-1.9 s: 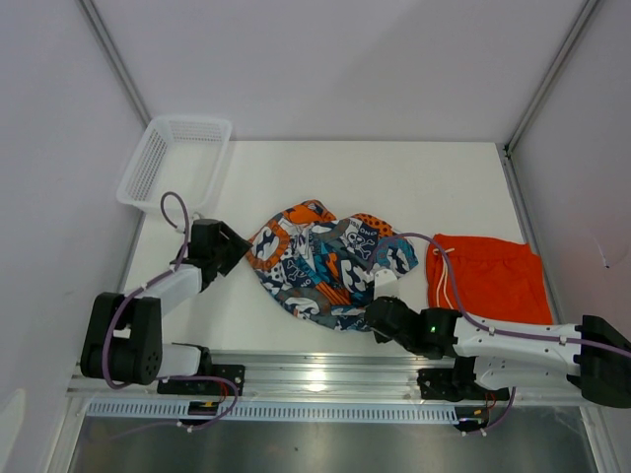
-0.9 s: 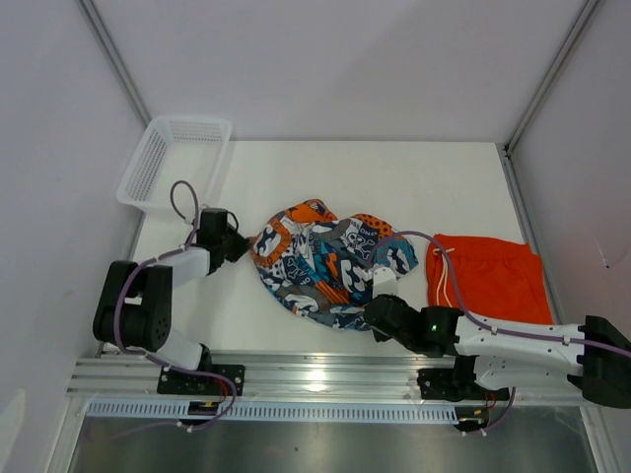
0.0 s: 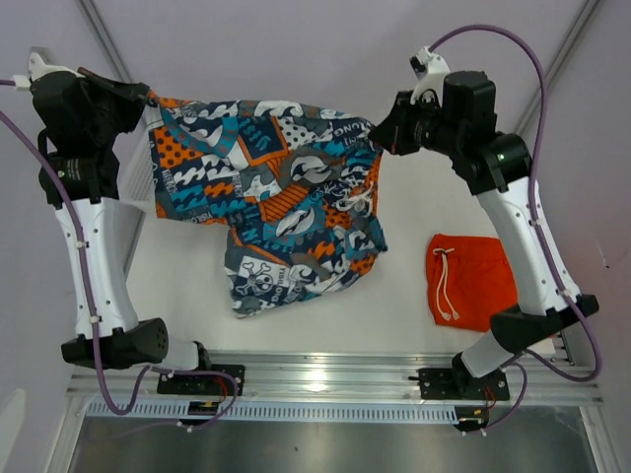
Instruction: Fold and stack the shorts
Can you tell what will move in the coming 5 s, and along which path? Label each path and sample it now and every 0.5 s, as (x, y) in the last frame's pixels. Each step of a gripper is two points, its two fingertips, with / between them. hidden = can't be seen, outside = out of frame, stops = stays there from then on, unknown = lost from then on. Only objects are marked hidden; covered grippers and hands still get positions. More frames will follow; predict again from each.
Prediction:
blue and orange patterned shorts: (272, 196) (266, 166) (231, 242) (269, 240) (308, 236) (325, 235) (325, 235) (325, 235) (326, 235) (332, 234) (335, 234)
robot's left gripper: (145, 86)/(145, 86) (107, 91)/(107, 91) (26, 112)/(26, 112) (202, 179)/(202, 179) (237, 144)/(238, 142) (230, 144)/(249, 120) (248, 231)/(272, 213) (242, 259)/(267, 246) (248, 273)/(273, 261) (261, 273)/(279, 266) (282, 267)/(289, 265)
robot's right gripper: (371, 135)/(371, 135) (380, 163)/(380, 163) (412, 154)/(412, 154) (394, 188)/(394, 188) (389, 141)/(391, 144) (406, 158)/(421, 172) (412, 205)/(426, 213) (405, 224)/(418, 231) (411, 225)/(415, 229) (420, 221)/(420, 221) (419, 220)/(419, 220)

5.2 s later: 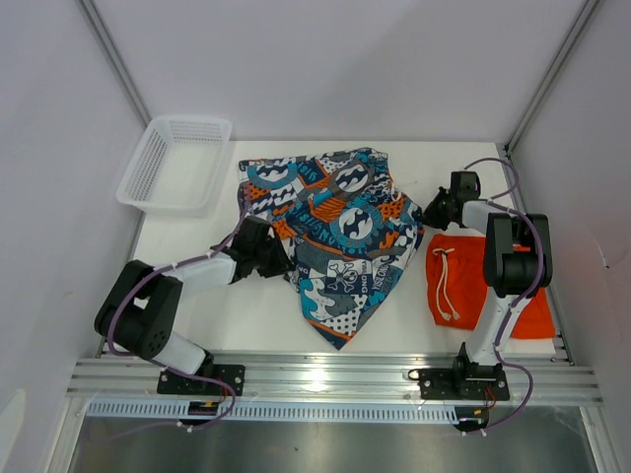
blue and orange patterned shorts: (335, 234) (330, 229) (326, 228) stops
robot's left gripper: (288, 270)/(293, 268) (276, 258)/(276, 258) (221, 255)/(244, 244) (282, 260)/(308, 261) (319, 279)/(341, 288) (326, 292)/(347, 303) (327, 298)/(347, 310) (328, 319)/(339, 327) (338, 323)/(339, 324) (347, 324)/(347, 324) (324, 311)/(324, 311)
robot's right gripper: (419, 220)/(419, 220) (420, 219)/(420, 219) (419, 217)/(419, 217) (409, 204)/(413, 207) (415, 197)/(426, 207) (418, 196)/(424, 201) (412, 201)/(416, 205) (414, 205)/(414, 205) (413, 206)/(413, 206) (423, 209)/(423, 209) (419, 197)/(419, 197)

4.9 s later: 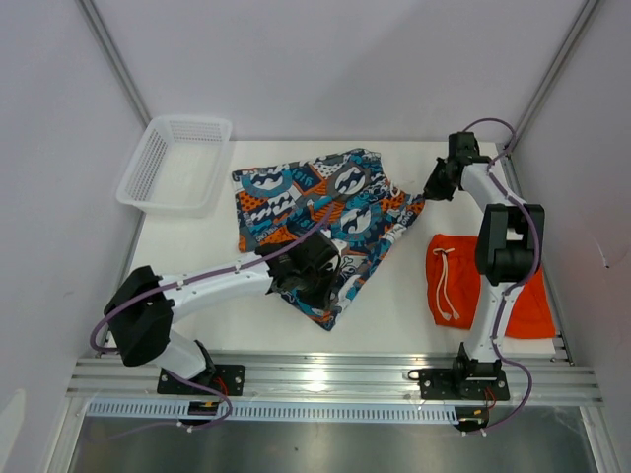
blue and orange patterned shorts: (321, 225) (329, 233) (329, 235) (330, 235) (330, 236) (330, 236) (334, 247) (341, 255) (348, 249) (336, 238) (331, 225)
robot's left gripper: (328, 308)/(328, 308) (322, 314)/(322, 314) (328, 313)/(345, 324) (334, 321)/(355, 339) (340, 324)/(359, 342) (348, 335)/(355, 342) (360, 345)/(360, 345) (389, 366)/(389, 366) (325, 272)/(325, 272) (289, 240)/(289, 240) (277, 192)/(277, 192)
robot's right gripper: (424, 198)/(424, 198) (408, 194)/(418, 199) (412, 210)/(418, 214) (419, 213)/(421, 214) (421, 213)/(421, 213) (420, 213)/(420, 213) (422, 216)/(422, 216) (439, 221)/(439, 222) (444, 189)/(444, 189) (419, 170)/(419, 170) (417, 162)/(418, 162)

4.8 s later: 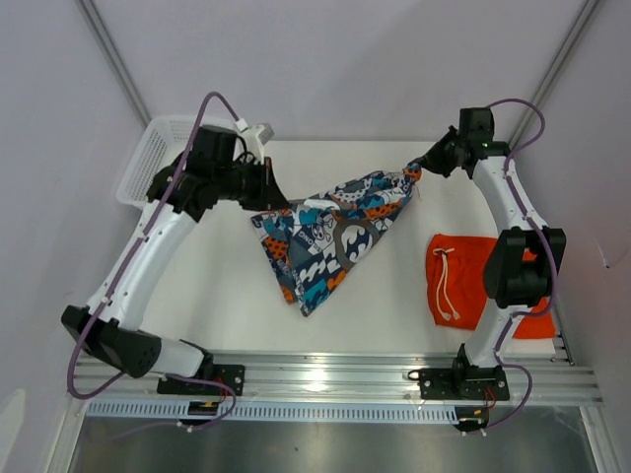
blue and orange patterned shorts: (330, 229) (332, 219) (331, 215) (330, 217) (330, 217) (330, 217) (322, 230) (280, 266) (267, 278) (259, 285) (259, 285)
robot's left gripper: (287, 204)/(287, 204) (269, 195)/(269, 195) (260, 202)/(260, 202) (232, 216)/(256, 209) (259, 221)/(285, 218) (260, 236)/(285, 234) (273, 241)/(298, 242) (278, 224)/(304, 225) (287, 230)/(310, 231) (303, 236)/(318, 238) (308, 231)/(329, 238)
robot's right gripper: (419, 163)/(419, 163) (412, 157)/(412, 157) (381, 128)/(391, 145) (390, 134)/(404, 153) (403, 162)/(417, 179) (393, 166)/(406, 181) (398, 193)/(398, 193) (360, 263)/(361, 264) (348, 278)/(372, 287) (345, 276)/(362, 283) (349, 268)/(359, 272)

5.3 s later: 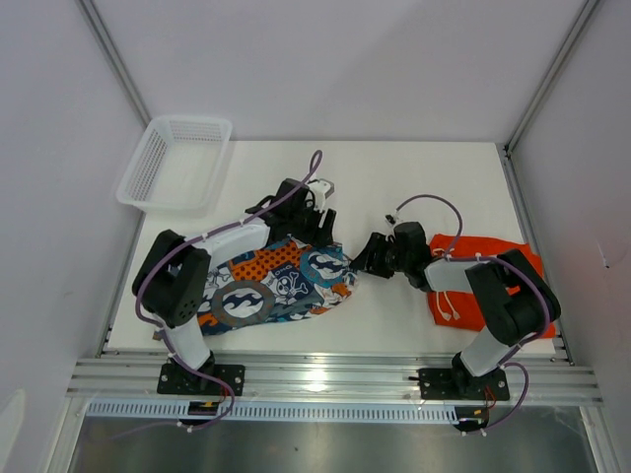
robot's left gripper: (313, 232)/(332, 242) (323, 236)/(338, 249) (324, 243)/(336, 255) (330, 248)/(330, 248) (334, 248)/(334, 248) (336, 247)/(336, 247) (335, 250)/(335, 250) (335, 250)/(335, 250) (341, 253)/(341, 253) (339, 253)/(339, 253) (329, 238)/(339, 246)
robot's right gripper: (352, 264)/(362, 267) (351, 262)/(357, 264) (352, 264)/(352, 264) (351, 264)/(351, 264) (346, 259)/(346, 259) (340, 251)/(345, 253) (344, 248)/(355, 256) (337, 267)/(351, 274) (332, 266)/(345, 275) (337, 272)/(340, 274) (343, 270)/(343, 270)

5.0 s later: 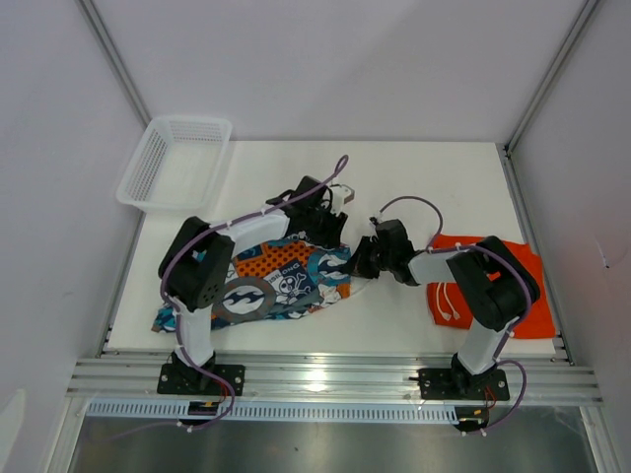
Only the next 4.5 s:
blue and orange patterned shorts: (255, 283) (265, 277) (268, 275) (268, 275) (268, 276) (267, 276) (267, 275) (266, 275) (267, 274) (279, 268)
robot's left gripper: (329, 238)/(339, 245) (342, 241)/(359, 258) (337, 275)/(351, 294) (343, 281)/(359, 304) (349, 293)/(354, 300) (348, 292)/(348, 292) (341, 283)/(341, 283) (344, 284)/(344, 284) (345, 285)/(345, 285) (341, 276)/(355, 288)
robot's right gripper: (343, 270)/(343, 270) (358, 262)/(358, 262) (357, 265)/(357, 265) (357, 264)/(357, 264) (356, 264)/(356, 264) (356, 258)/(368, 267) (359, 261)/(375, 282) (343, 256)/(356, 279) (341, 264)/(349, 277) (352, 260)/(352, 261)

